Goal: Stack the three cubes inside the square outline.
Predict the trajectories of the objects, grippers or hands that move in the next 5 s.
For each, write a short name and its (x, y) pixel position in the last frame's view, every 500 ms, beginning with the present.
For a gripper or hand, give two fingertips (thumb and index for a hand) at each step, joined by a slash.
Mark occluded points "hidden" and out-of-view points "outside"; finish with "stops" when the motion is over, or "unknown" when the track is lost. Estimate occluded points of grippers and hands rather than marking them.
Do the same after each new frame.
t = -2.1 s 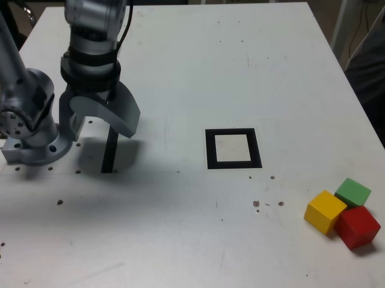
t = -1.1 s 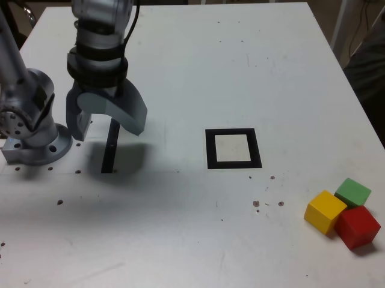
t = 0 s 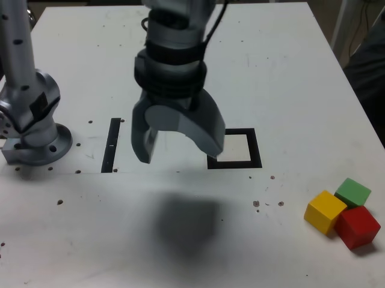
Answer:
red cube: (357, 228) (357, 228) (357, 228) (357, 228) (357, 228) (357, 228) hidden hidden hidden hidden (341, 184)
yellow cube: (325, 212) (325, 212) (325, 212) (325, 212) (325, 212) (324, 211) (321, 209) (320, 207) (319, 206) stops
gripper: (213, 166)/(152, 152) (262, 171)/(194, 160) (316, 194)/(244, 189) (371, 218)/(296, 220) outside/(338, 238) outside/(346, 251) outside/(349, 255) (373, 243)/(353, 249) (374, 244)/(355, 250) (371, 235)/(351, 240) (358, 199)/(335, 204)

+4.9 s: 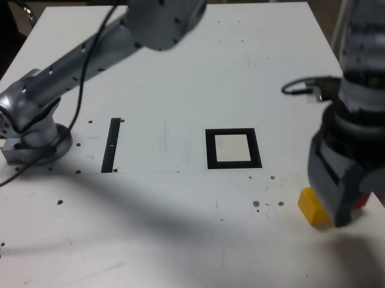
red cube: (351, 190) (304, 164) (257, 138) (231, 124) (235, 130) (235, 140) (236, 144) stops
gripper: (365, 210)/(342, 215) (301, 161)/(278, 162) (243, 135)/(223, 133) (237, 142)/(218, 139) (241, 147)/(223, 146) (242, 159)/(225, 157) (274, 164)/(222, 157) (270, 158)/(217, 152) (271, 118)/(215, 108) (329, 142)/(264, 128) (364, 184)/(295, 163)

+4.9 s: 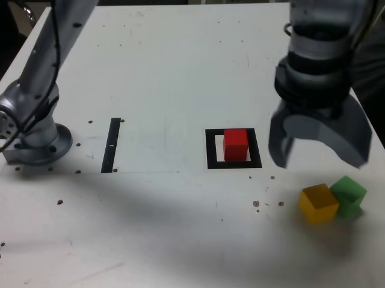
yellow cube: (318, 204) (318, 204) (318, 204) (318, 204) hidden hidden hidden (312, 195) (281, 159) (251, 123) (235, 114)
gripper: (357, 175)/(289, 156) (369, 200)/(301, 174) (353, 218)/(298, 174) (333, 220)/(290, 171) (324, 242)/(288, 193) (326, 243)/(298, 205) (318, 224)/(304, 207) (314, 222)/(301, 205) (298, 164)/(282, 150) (254, 122)/(236, 114) (236, 133)/(217, 129)

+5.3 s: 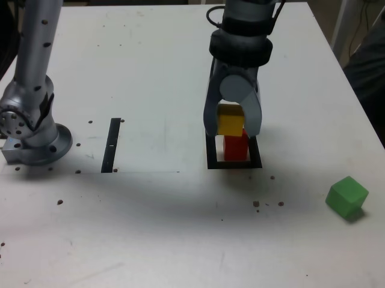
yellow cube: (230, 120) (240, 128) stops
gripper: (239, 137)/(220, 133) (271, 148)/(228, 140) (279, 150)/(224, 140) (300, 108)/(241, 101) (357, 110)/(289, 100) outside/(331, 139) outside/(343, 152) outside/(333, 171) (380, 234)/(334, 195) (359, 221)/(341, 207) (358, 221)/(340, 206)

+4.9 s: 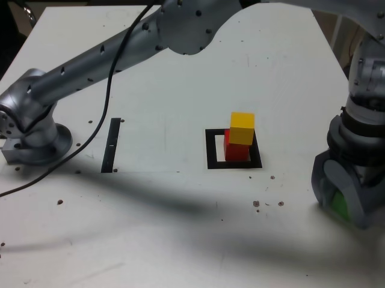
green cube: (350, 200) (347, 191) (324, 137) (269, 94) (244, 98) (245, 106) (243, 111) stops
human hand: outside outside outside outside (371, 83)/(377, 95) (341, 64)/(349, 80) (357, 60)/(352, 70) (370, 37)/(363, 44) (369, 51)/(364, 61) (368, 50)/(361, 60) (368, 55)/(354, 56)
gripper: (358, 221)/(340, 206) (358, 219)/(340, 204) (339, 156)/(319, 144) (276, 107)/(255, 101) (257, 111)/(236, 109) (257, 119)/(236, 117) (287, 124)/(228, 118) (285, 121)/(226, 115) (259, 89)/(199, 87) (189, 101)/(132, 98) (152, 135)/(98, 129)

